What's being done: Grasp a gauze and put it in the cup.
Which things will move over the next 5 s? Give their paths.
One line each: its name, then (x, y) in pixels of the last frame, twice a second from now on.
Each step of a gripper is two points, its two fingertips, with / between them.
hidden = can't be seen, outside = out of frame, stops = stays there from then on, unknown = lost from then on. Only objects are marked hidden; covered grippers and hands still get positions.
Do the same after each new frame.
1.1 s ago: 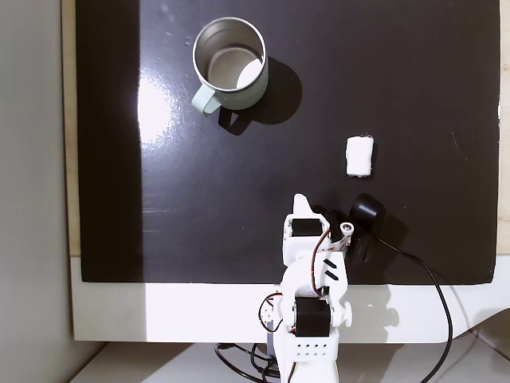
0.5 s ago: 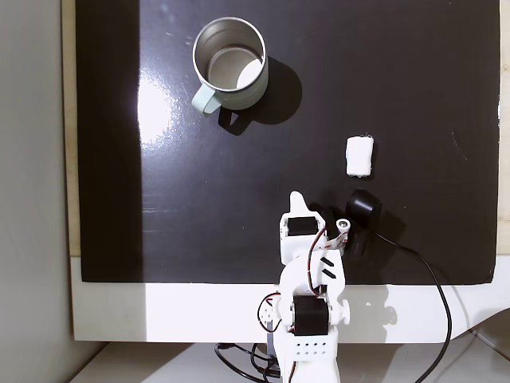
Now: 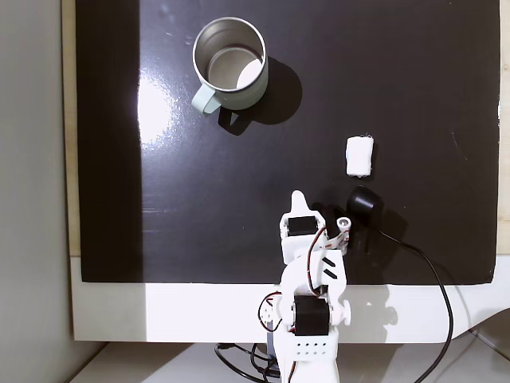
gripper: (301, 192)/(301, 192) (321, 202)/(321, 202) (369, 195)/(369, 195) (402, 180)/(400, 178) (389, 175)/(363, 157) (386, 164)/(359, 149) (373, 174)/(350, 160) (367, 166)/(346, 152) (368, 164)/(361, 159) (371, 162)/(367, 158) (388, 135)/(384, 130)

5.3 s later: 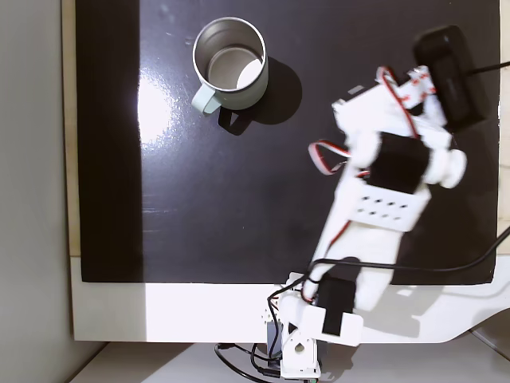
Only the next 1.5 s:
gripper: (366, 110)/(363, 104) (262, 77)/(260, 70) (227, 64)/(225, 57) (226, 65)/(223, 52)

